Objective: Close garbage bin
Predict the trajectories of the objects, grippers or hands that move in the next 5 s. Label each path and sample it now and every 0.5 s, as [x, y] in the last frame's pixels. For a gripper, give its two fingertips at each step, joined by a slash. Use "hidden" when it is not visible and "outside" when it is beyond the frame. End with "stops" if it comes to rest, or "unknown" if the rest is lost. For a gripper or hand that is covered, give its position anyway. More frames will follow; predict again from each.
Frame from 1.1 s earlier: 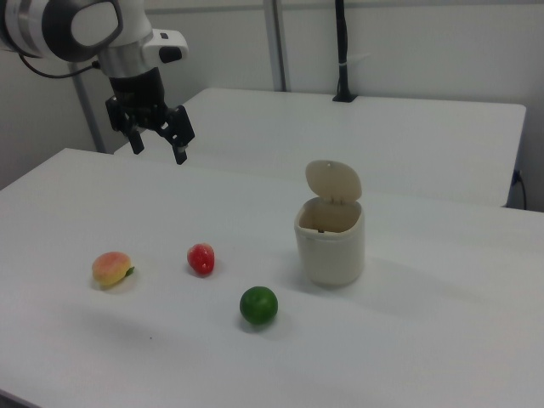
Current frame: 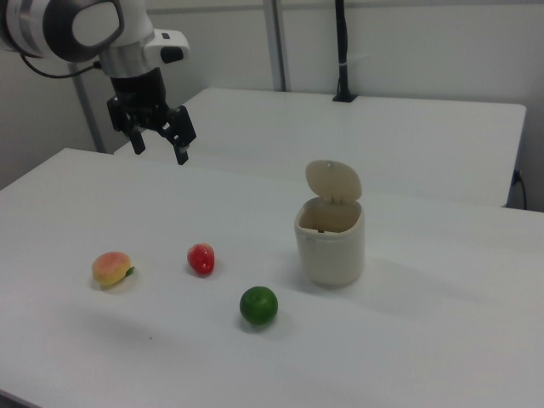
black robot gripper: [140, 152]/[183, 162] [150, 158]/[175, 164] [158, 163]/[168, 165] [162, 162]/[167, 163] [193, 152]/[197, 153] [230, 140]/[234, 142] [267, 129]/[271, 130] [303, 133]/[306, 135] [334, 144]/[338, 145] [336, 159]/[340, 161] [331, 181]/[335, 182]

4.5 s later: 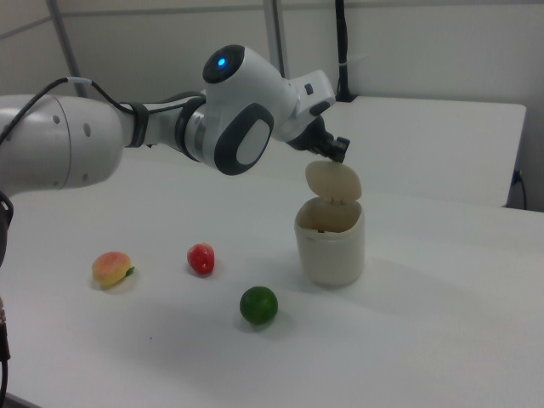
small beige lidded garbage bin: [331, 227] [330, 232] [330, 238] [329, 241] stops
black robot gripper: [336, 160]/[340, 161] [331, 182]/[335, 183] [326, 204]/[330, 205] [322, 220]/[326, 221] [320, 229]/[325, 230] [319, 221]/[324, 222] [297, 204]/[306, 208] [242, 174]/[264, 187] [187, 143]/[223, 165] [153, 144]/[194, 160] [126, 146]/[172, 156]

